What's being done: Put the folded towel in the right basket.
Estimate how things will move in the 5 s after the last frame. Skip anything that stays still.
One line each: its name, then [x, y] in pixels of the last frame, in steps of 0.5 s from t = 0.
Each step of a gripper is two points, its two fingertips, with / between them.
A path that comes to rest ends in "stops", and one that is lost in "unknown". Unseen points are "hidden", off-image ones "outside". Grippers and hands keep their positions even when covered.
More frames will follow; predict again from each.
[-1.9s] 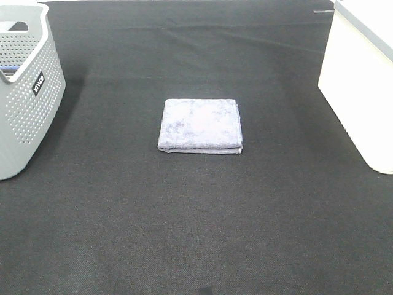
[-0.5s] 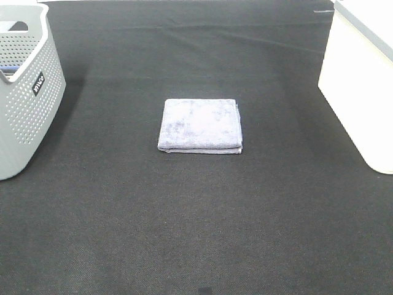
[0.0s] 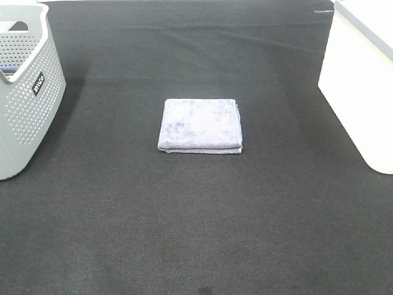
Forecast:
black robot gripper: outside outside outside outside outside outside outside outside [247, 79]/[274, 90] [240, 92]/[265, 104] [227, 111]/[250, 120]

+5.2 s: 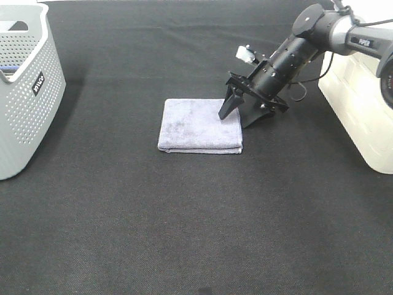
folded lavender towel: [200, 126] [207, 112] [226, 79] [270, 26] [309, 1] hidden hidden hidden hidden hidden hidden
black robot gripper: [221, 119]/[244, 126] [226, 105]/[235, 104] [237, 60]/[245, 59] [260, 12]/[266, 12] outside outside outside outside outside outside outside

